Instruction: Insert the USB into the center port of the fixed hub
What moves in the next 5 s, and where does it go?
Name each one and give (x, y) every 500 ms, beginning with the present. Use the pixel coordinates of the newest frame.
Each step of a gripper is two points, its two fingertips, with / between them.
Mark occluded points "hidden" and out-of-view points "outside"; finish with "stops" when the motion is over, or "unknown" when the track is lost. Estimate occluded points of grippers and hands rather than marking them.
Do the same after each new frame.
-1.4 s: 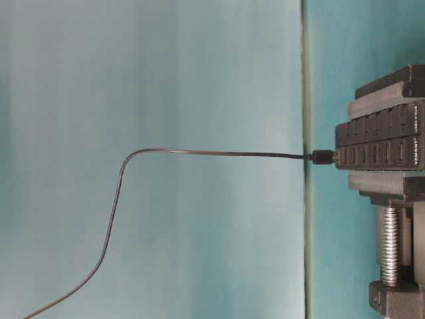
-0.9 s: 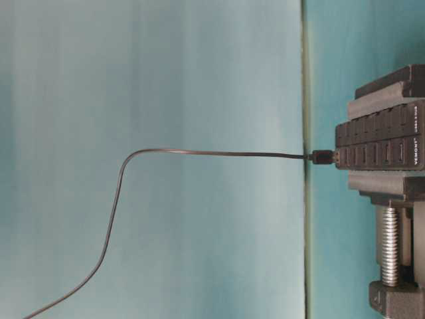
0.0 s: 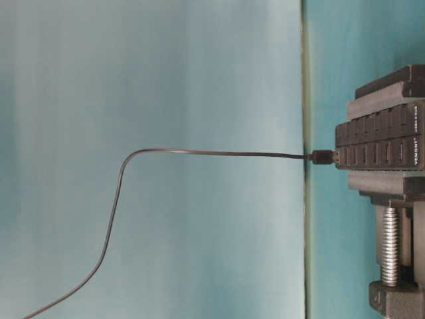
robot's right gripper: outside (233, 31)/(233, 31) (258, 74)/(258, 74) (279, 104)/(279, 104) (287, 138)/(287, 138) (299, 142)/(299, 142) (307, 148)/(307, 148) (314, 157)/(289, 152) (315, 164)/(287, 158) (321, 172)/(295, 165) (319, 168)/(302, 163)

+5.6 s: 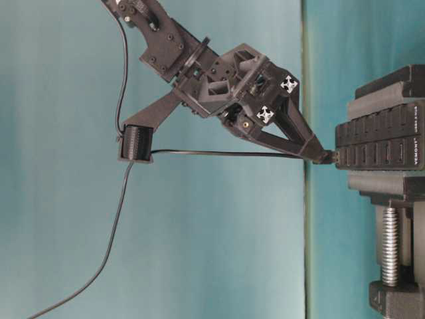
black USB plug with cable: (325, 158) (325, 158) (325, 158) (310, 159) (300, 157) (294, 158) (285, 158) (276, 158) (275, 158) (299, 157) (320, 155)
robot's right gripper: (322, 167)/(309, 163) (316, 166)/(313, 165) (316, 166)/(313, 165) (303, 169)/(300, 168) (290, 164)/(287, 163) (284, 166)/(281, 165) (269, 166)/(267, 166) (262, 164)/(259, 164) (257, 166)/(255, 166) (290, 170)/(287, 169) (310, 164)/(307, 164)

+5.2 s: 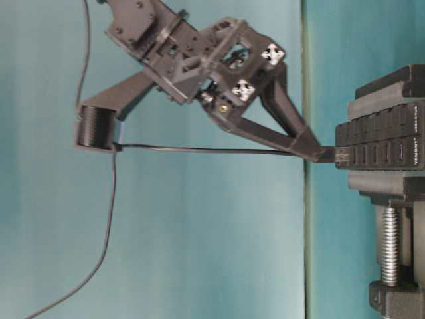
black USB plug with cable: (327, 154) (337, 154) (343, 156) (343, 157) (347, 156) (350, 155) (351, 155) (353, 156) (354, 156) stops
robot's right gripper: (321, 164)/(317, 163) (327, 163)/(323, 163) (334, 168)/(331, 168) (333, 167)/(329, 167) (335, 164)/(331, 164) (343, 166)/(339, 165) (345, 164)/(341, 163) (351, 162)/(347, 161) (358, 157)/(354, 157) (363, 157)/(359, 157) (368, 152)/(364, 152)

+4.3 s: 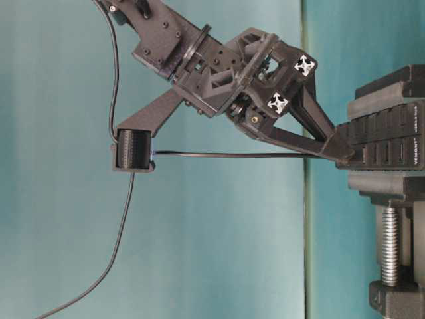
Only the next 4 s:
robot's right gripper: (359, 156)/(355, 156) (366, 154)/(362, 154) (365, 154)/(361, 154) (369, 158)/(353, 157) (374, 159)/(344, 158) (375, 158)/(345, 158) (345, 159)/(319, 157) (317, 143)/(295, 144) (299, 126)/(279, 129)

